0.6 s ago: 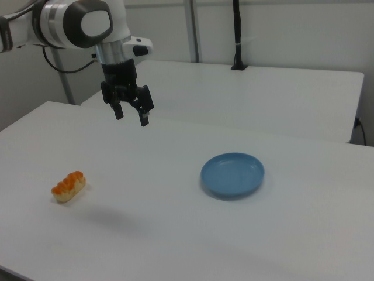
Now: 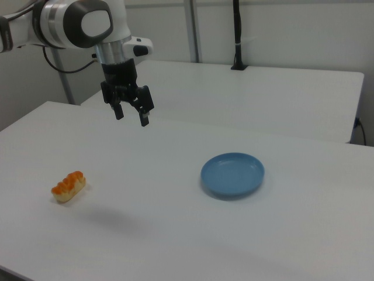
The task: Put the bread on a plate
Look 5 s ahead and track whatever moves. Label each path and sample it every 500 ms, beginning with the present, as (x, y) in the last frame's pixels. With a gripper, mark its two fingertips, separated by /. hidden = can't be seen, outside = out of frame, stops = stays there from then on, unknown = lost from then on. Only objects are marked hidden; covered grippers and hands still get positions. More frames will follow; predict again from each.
gripper: (143, 124)/(120, 119) (144, 124)/(121, 119) (144, 124)/(121, 119) (144, 124)/(121, 119) (144, 124)/(121, 119) (144, 124)/(121, 119) (138, 123)/(115, 118) (117, 131)/(94, 127) (91, 143)/(71, 138) (81, 161)/(62, 157) (78, 175)/(61, 172)

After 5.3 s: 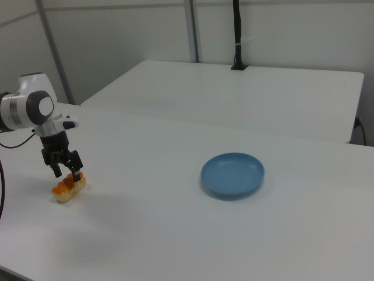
orange-topped bread: (69, 187) (69, 187) (73, 172) (78, 150) (94, 133) (139, 133) (185, 132) (210, 138) (219, 149) (227, 159) (232, 164)
gripper: (77, 180)/(60, 177) (77, 188)/(60, 185) (73, 193)/(65, 192) (73, 180)/(69, 180) (95, 128)/(91, 127) (139, 109)/(134, 107) (189, 127)/(186, 125) (220, 151)/(217, 149) (226, 164)/(224, 162) (232, 167)/(227, 163) (235, 167)/(222, 156)

